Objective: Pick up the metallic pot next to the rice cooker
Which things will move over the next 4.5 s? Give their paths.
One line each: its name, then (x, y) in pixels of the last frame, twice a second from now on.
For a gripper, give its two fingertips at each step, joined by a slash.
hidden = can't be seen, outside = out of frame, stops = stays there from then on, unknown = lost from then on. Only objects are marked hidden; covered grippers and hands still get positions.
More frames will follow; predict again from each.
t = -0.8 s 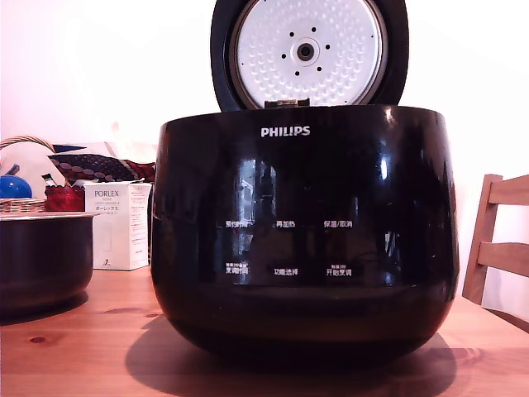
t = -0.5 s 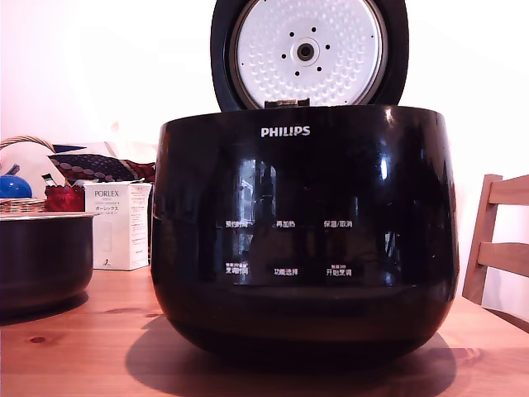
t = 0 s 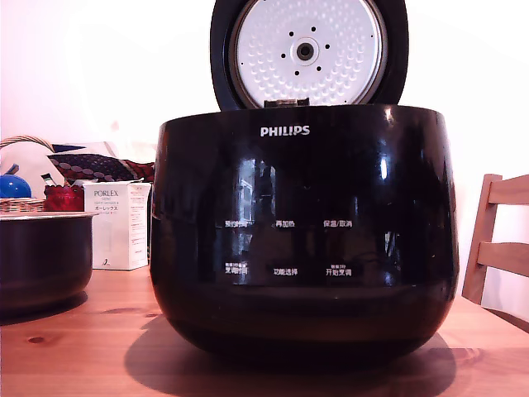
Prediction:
dark metallic pot: (35, 264) (35, 264) (35, 264) (35, 264) (35, 264) (34, 262) (30, 257) (28, 220) (31, 160) (37, 104)
black robot gripper: outside outside outside outside (1, 184)/(0, 177) (4, 230)/(2, 221) (2, 234)/(1, 226) outside outside outside

